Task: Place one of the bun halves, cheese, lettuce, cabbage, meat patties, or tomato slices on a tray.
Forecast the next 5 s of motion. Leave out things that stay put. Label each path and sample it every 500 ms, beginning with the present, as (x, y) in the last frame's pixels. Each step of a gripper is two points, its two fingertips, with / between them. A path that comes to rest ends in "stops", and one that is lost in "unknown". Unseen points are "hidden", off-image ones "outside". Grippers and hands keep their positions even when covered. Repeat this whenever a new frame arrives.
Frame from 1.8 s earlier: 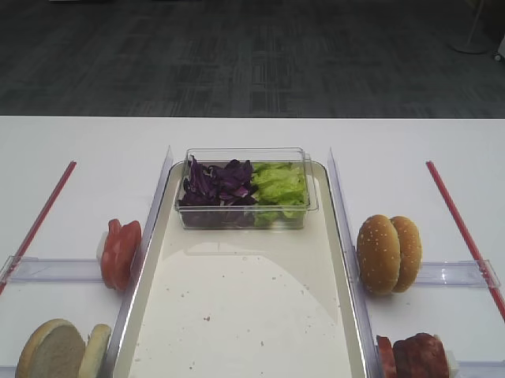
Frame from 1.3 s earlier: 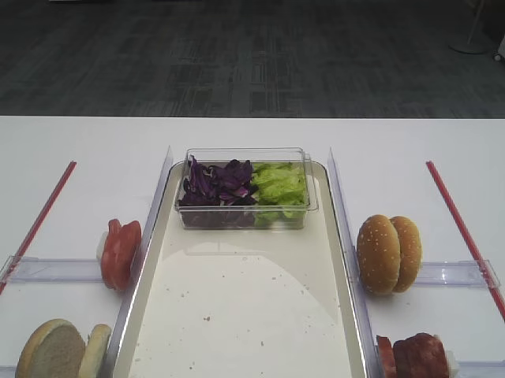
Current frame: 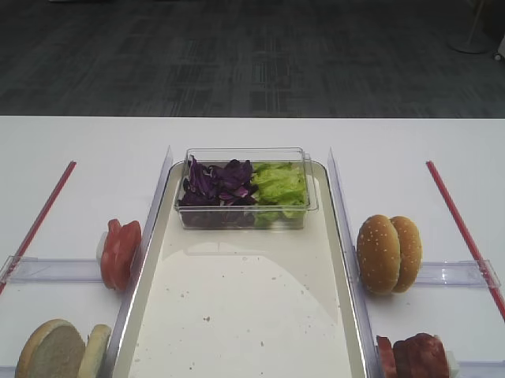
robot's left gripper: outside outside outside outside outside outside outside outside/(31, 375) (58, 345)/(101, 348) (76, 356)/(115, 359) (80, 351)/(107, 352)

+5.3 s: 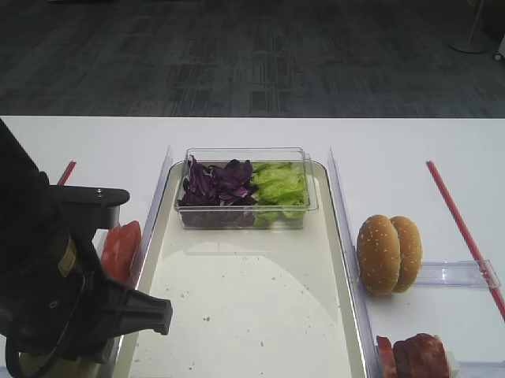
pale bun half: (93, 361) (90, 363) (91, 358) (88, 352) (98, 335) (126, 311) (163, 303) (201, 306) (224, 310) (242, 314) (246, 305)
robot's left gripper: (82, 351)/(103, 352) (78, 353)/(91, 353) (86, 344)/(92, 344) (78, 334)/(83, 335) (97, 305)/(102, 306) (123, 286)/(128, 286) (160, 265)/(165, 265) (187, 288)/(191, 287) (215, 280)/(217, 279) (233, 295)/(236, 293) (234, 291)/(236, 290)

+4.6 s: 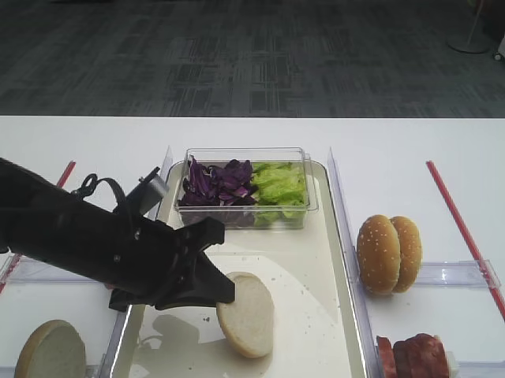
pale bun half: (245, 314) (246, 304) (247, 304) (256, 311) (250, 321) stops
robot's left gripper: (233, 298)/(235, 297) (232, 290)/(235, 289) (232, 291)/(236, 289) (224, 310)/(252, 291) (224, 311)/(253, 293) (223, 314)/(253, 298) (200, 319)/(232, 309) (158, 310)/(189, 302) (112, 285)/(144, 284) (65, 253)/(99, 257) (34, 241)/(69, 247)

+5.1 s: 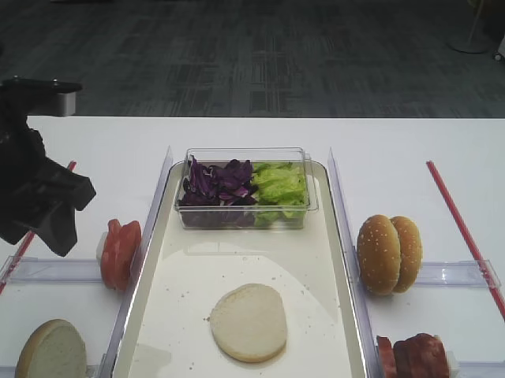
robot's left gripper: (28, 239)/(63, 245) outside outside outside outside outside outside outside outside outside outside

